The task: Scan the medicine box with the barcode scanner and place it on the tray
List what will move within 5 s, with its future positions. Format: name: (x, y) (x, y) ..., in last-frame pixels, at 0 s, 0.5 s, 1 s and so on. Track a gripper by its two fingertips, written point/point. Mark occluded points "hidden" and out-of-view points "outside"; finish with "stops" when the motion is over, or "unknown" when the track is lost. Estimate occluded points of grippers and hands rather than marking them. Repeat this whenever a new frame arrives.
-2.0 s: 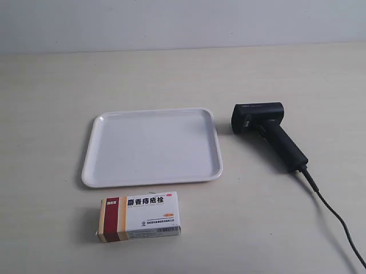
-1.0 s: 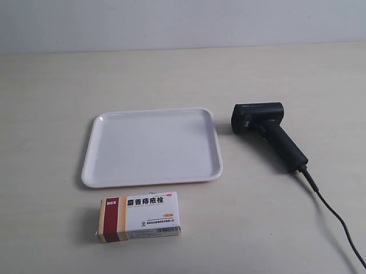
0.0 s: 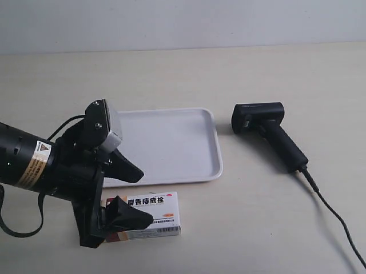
white and red medicine box: (139, 217) (139, 217) (145, 195) (132, 137) stops
black corded barcode scanner: (270, 132) (270, 132) (270, 132) (270, 132) (270, 132) (269, 132) (271, 126) (275, 116) (271, 117) (266, 118) (262, 119)
robot's left gripper: (143, 180)/(152, 223) (139, 200)/(142, 248) (143, 182)/(146, 216) (127, 122)/(131, 153) (129, 129)/(133, 157) (132, 125)/(136, 153) (132, 126)/(136, 154) (129, 125)/(133, 153) (128, 126)/(132, 153) (128, 128)/(138, 150) (126, 131)/(137, 152)
robot's right gripper: outside outside outside (365, 150)/outside (275, 133)/(312, 131) (258, 124)/(296, 113) (257, 136)/(282, 125) (260, 122)/(283, 105) (254, 126)/(276, 106) (259, 117)/(285, 102) (248, 123)/(273, 111)

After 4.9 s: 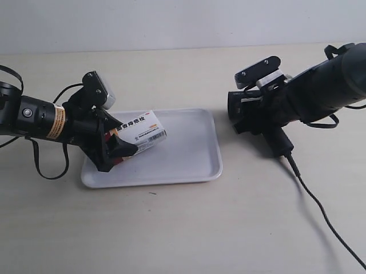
robot's left gripper: (126, 131)/(137, 152) (125, 131)/(136, 153) (122, 122)/(139, 160) (107, 75)/(131, 110) (77, 101)/(79, 102) outside outside outside outside outside outside
robot's right gripper: (249, 124)/(274, 112) (248, 123)/(274, 113) (235, 123)/(271, 111) (262, 53)/(308, 41) outside outside outside stops

